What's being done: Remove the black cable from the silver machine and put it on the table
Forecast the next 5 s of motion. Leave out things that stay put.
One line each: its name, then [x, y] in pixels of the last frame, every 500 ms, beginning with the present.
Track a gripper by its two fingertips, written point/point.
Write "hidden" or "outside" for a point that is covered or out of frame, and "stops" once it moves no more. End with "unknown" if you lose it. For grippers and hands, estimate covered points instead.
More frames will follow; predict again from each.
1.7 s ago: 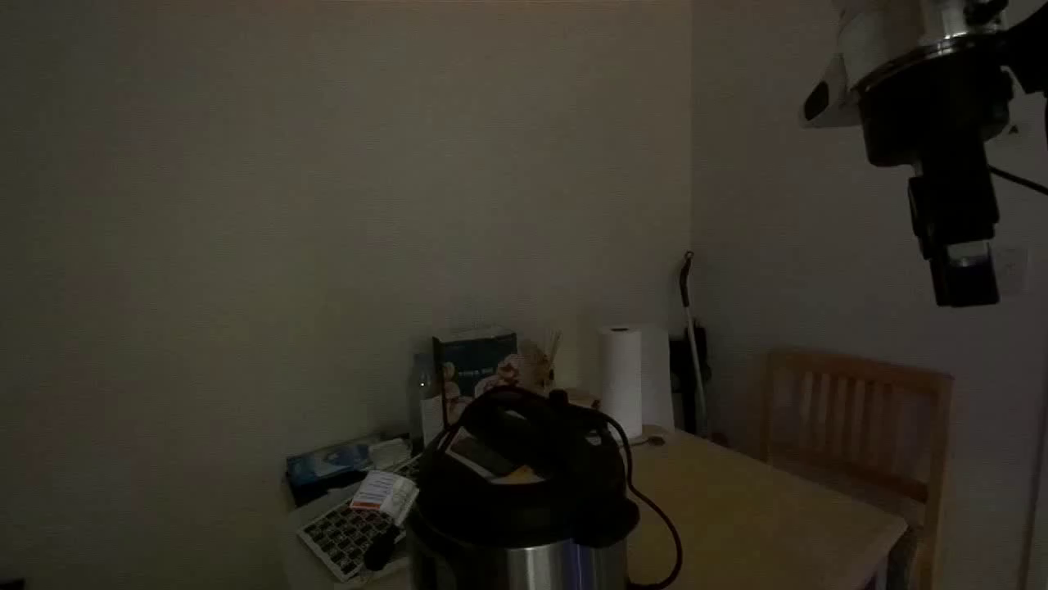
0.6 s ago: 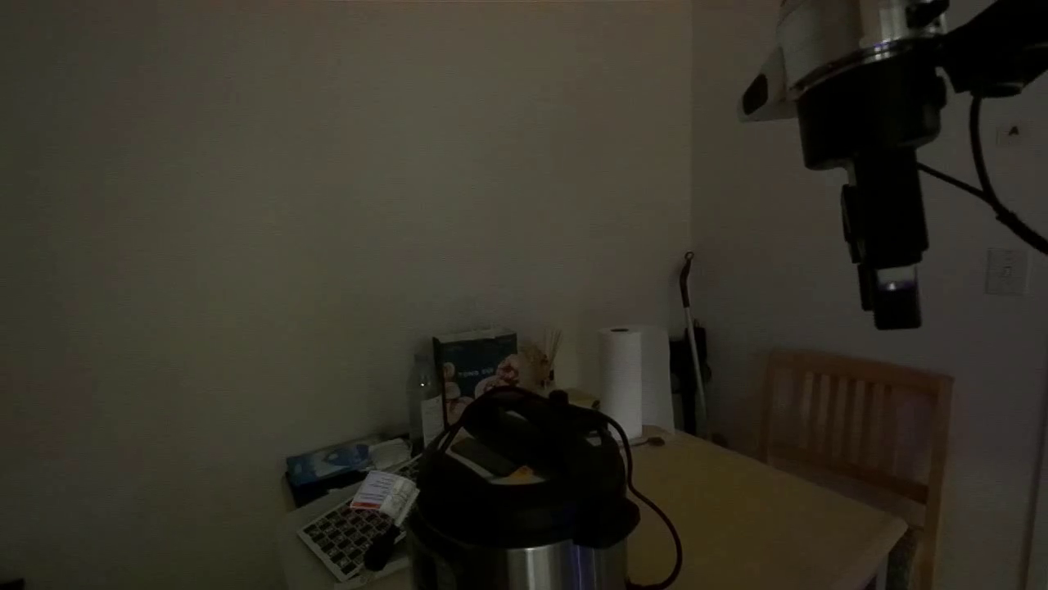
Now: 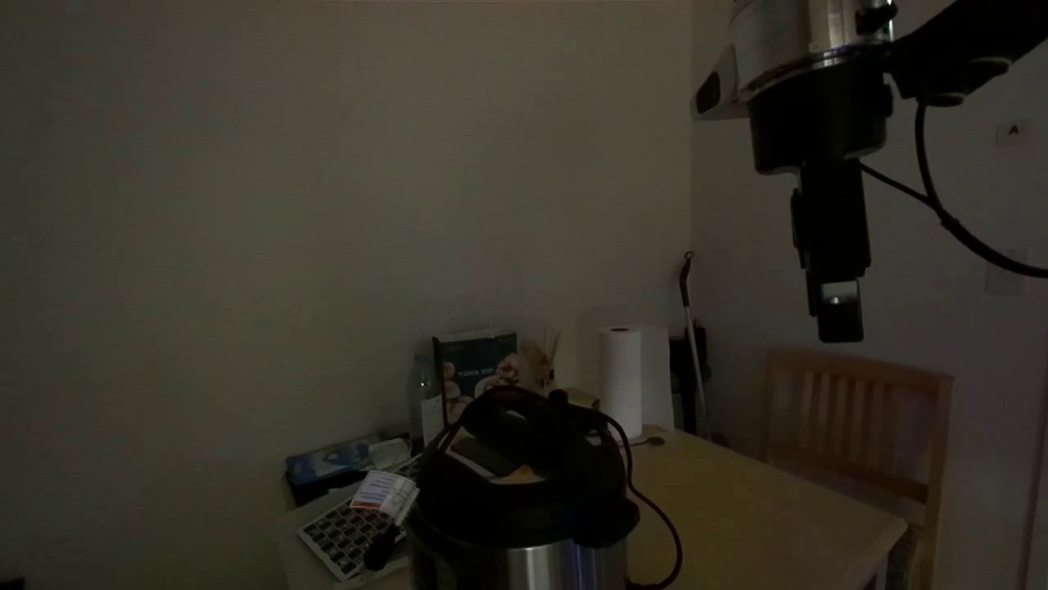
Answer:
gripper: [828, 315]/[840, 340] [770, 308]/[772, 334] [696, 284]/[693, 310] [686, 285]/[682, 312] [594, 289]/[592, 330] [567, 298]/[565, 341] [523, 315]/[537, 356] [505, 322]/[525, 361] [504, 330]/[526, 369] [480, 345]/[505, 383] [463, 353]/[488, 392]

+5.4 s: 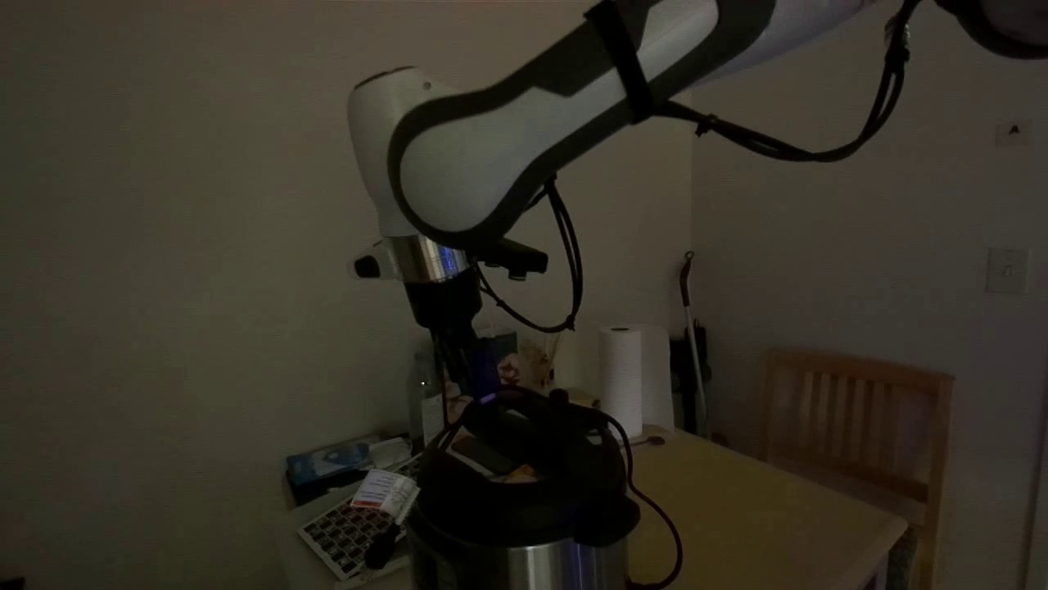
black power cable: [524, 470] [524, 470] [524, 470] [524, 469] [532, 448] [568, 425] [617, 417] [665, 408] [713, 404] [726, 406] [743, 399]
gripper: [461, 379]/[487, 413] [468, 386]/[494, 420] [487, 407]/[504, 429] [486, 411]/[489, 416] [478, 387]/[480, 391] [559, 346]/[560, 350] [638, 328]/[639, 332] [664, 311]/[664, 314] [742, 299]/[740, 302] [742, 302]/[740, 305] [810, 256]/[807, 258]

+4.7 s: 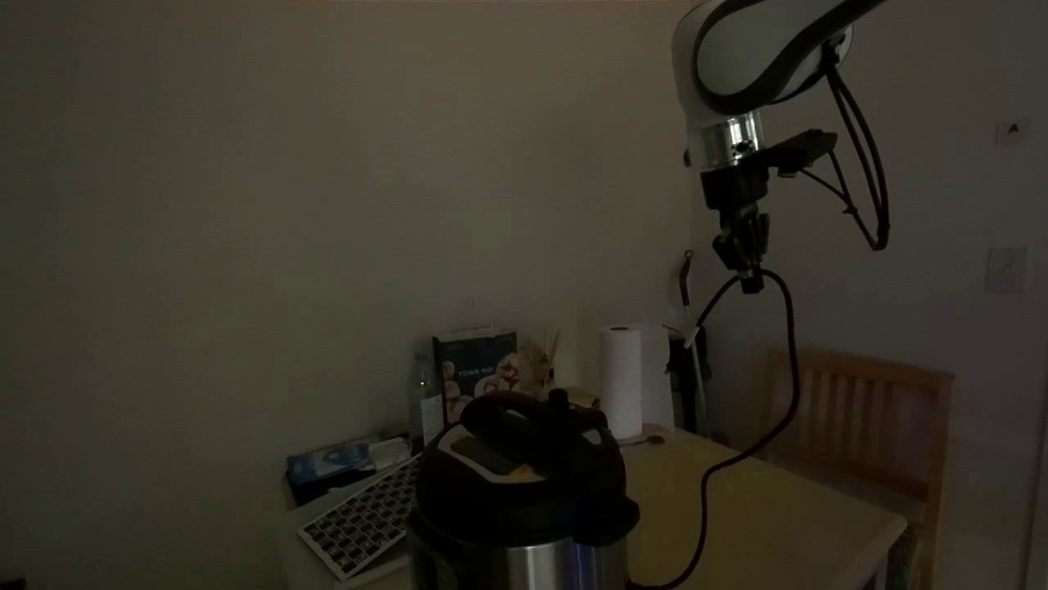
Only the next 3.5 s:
black power cable: [730, 406] [749, 396] [757, 398] [767, 414] [813, 503] [836, 545] [766, 567] hidden
gripper: [756, 290]/[754, 292] [823, 254]/[820, 256] [819, 263]/[816, 265] [846, 282]/[841, 284] [854, 279]/[837, 287] [859, 260]/[818, 278] [840, 220]/[792, 241] [832, 198]/[784, 219]

